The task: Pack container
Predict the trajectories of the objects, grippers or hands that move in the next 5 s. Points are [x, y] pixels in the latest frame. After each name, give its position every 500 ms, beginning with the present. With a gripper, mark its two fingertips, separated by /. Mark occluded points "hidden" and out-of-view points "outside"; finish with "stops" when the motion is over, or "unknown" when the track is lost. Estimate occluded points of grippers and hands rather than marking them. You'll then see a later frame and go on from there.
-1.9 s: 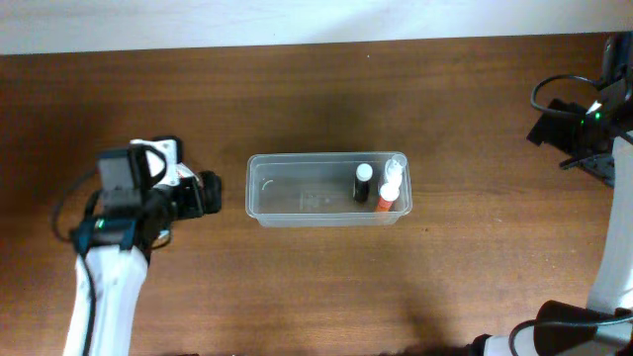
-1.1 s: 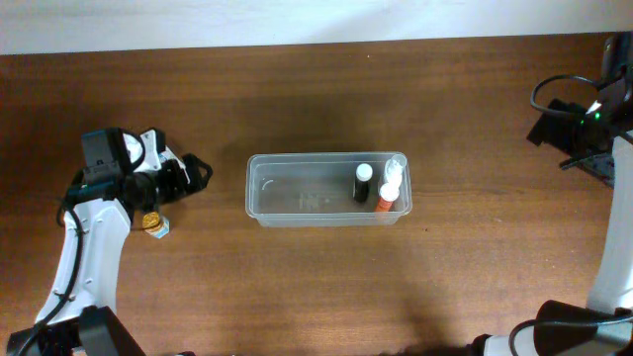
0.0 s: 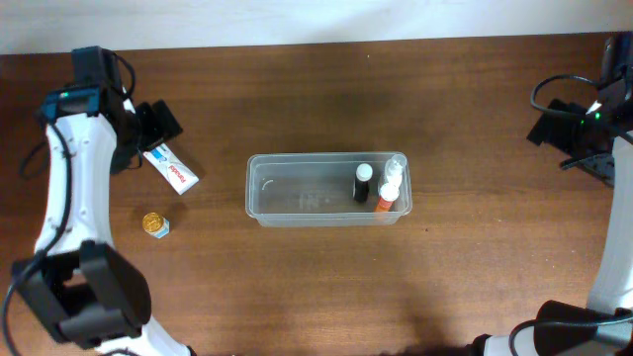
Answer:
white Panadol box: [171, 168] [171, 168] [171, 168] [171, 168] [171, 168] [171, 168] [175, 165] [189, 163] [206, 161] [204, 147] [230, 153]
robot's left gripper: [133, 160]/[175, 132] [139, 175]/[177, 145] [151, 185]/[185, 156] [165, 178]/[199, 152] [165, 186]/[199, 161] [168, 183]/[194, 164] [173, 177]/[192, 166] [185, 171]/[202, 164] [201, 175]/[220, 171] [192, 166]/[213, 162] [227, 162]/[248, 163]

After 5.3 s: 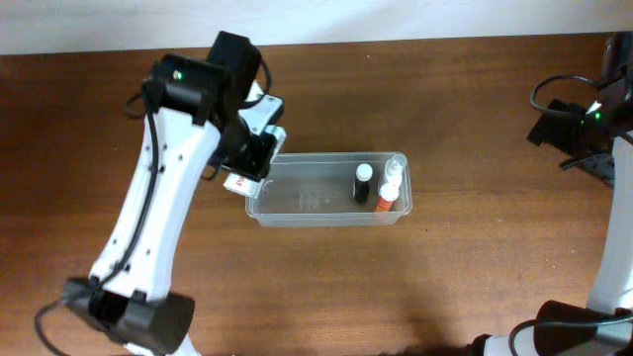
white Panadol box: [255, 161] [280, 174] [294, 189] [304, 195] [308, 200] [307, 203] stops
robot's left gripper: [244, 167]/[266, 174] [273, 167]/[289, 182] [283, 183]/[292, 200] [298, 187]/[302, 206] [302, 188]/[302, 208] [307, 185]/[305, 208] [309, 189]/[307, 212] [307, 186]/[309, 211] [290, 156]/[315, 195] [209, 172]/[261, 183] [159, 189]/[208, 177]

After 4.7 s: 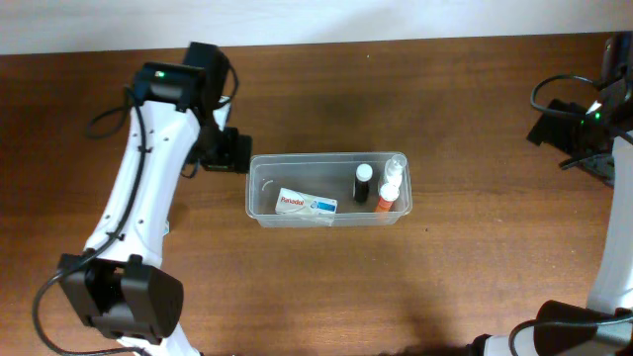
small gold-lidded jar: [155, 224] [155, 224] [155, 224] [155, 224] [156, 224] [167, 220] [181, 214] [204, 180] [262, 156] [266, 168] [267, 178]
robot's left gripper: [186, 169]/[239, 170] [150, 205]/[196, 187] [139, 231]/[181, 208] [144, 225]/[187, 206] [148, 228]/[191, 210] [165, 225]/[185, 217] [177, 218]/[193, 211] [197, 176]/[212, 169] [257, 153]/[275, 156] [265, 163]/[284, 168] [260, 176]/[277, 180]

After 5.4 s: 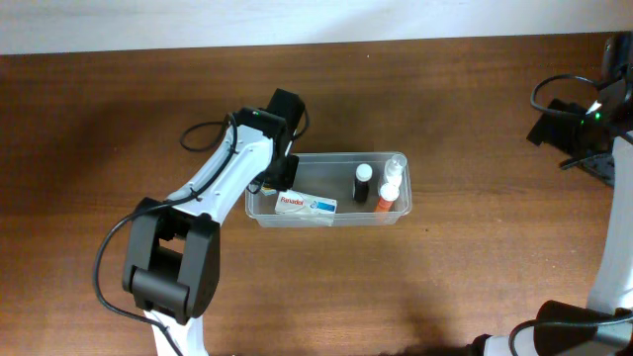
small gold-lidded jar: [268, 185] [269, 190] [268, 196] stops
robot's left gripper: [262, 181]/[279, 185] [263, 186]/[279, 190] [260, 192]/[278, 196] [259, 193]/[279, 198] [256, 180]/[281, 186] [218, 170]/[274, 182] [222, 185]/[280, 198] [220, 116]/[280, 138] [188, 182]/[245, 196] [184, 212]/[238, 223] [165, 225]/[219, 228]

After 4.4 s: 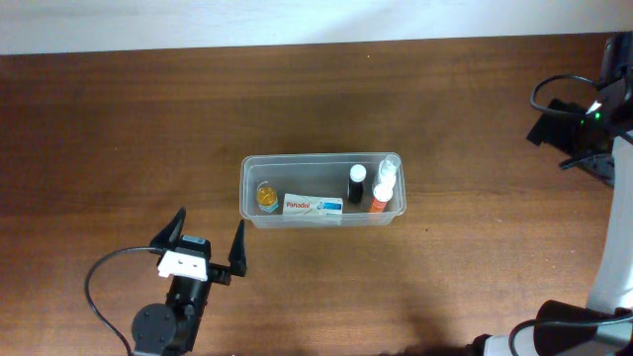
robot's left gripper: [186, 209]/[240, 221] [167, 222]/[221, 226] [164, 226]/[217, 228] stops
robot's right gripper: [541, 140]/[595, 171] [541, 140]/[595, 170] [541, 140]/[595, 171] [541, 140]/[595, 171] [544, 138]/[600, 169] [555, 123]/[623, 153] [490, 176]/[554, 177] [463, 207]/[516, 207] [453, 211]/[504, 210] [448, 215]/[498, 214] [448, 215]/[498, 214]

